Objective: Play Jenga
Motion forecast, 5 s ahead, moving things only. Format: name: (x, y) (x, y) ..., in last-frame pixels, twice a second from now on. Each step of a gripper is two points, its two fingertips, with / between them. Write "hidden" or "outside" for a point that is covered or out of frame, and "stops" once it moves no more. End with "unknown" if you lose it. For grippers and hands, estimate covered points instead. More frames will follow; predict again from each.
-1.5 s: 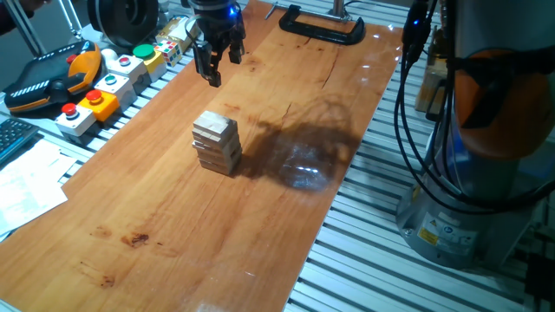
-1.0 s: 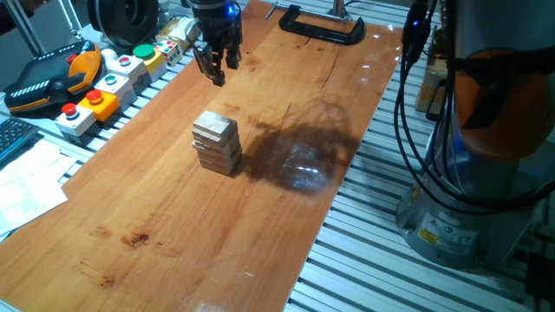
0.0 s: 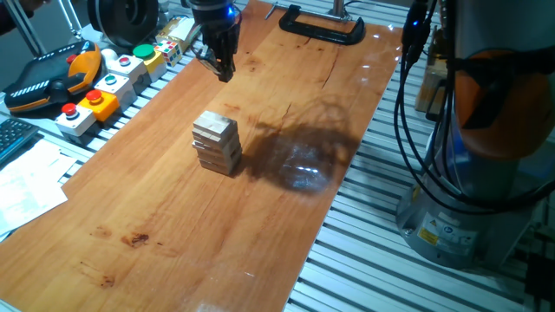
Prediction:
gripper: (226, 79)/(226, 79) (225, 81)/(225, 81) (219, 85)/(219, 85) (208, 90)/(208, 90) (201, 91)/(201, 91) (196, 96)/(196, 96) (192, 101)/(192, 101) (190, 111)/(190, 111) (190, 117)/(190, 117) stops

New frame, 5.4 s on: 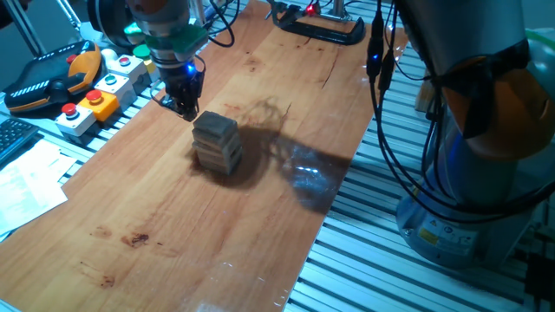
gripper: (190, 118)/(190, 118) (190, 117)/(190, 117) (191, 116)/(191, 116) (191, 116)/(191, 116) (187, 121)/(187, 121) (184, 126)/(184, 126) (179, 136)/(188, 128) (180, 141)/(190, 132) (182, 144)/(191, 134) stops

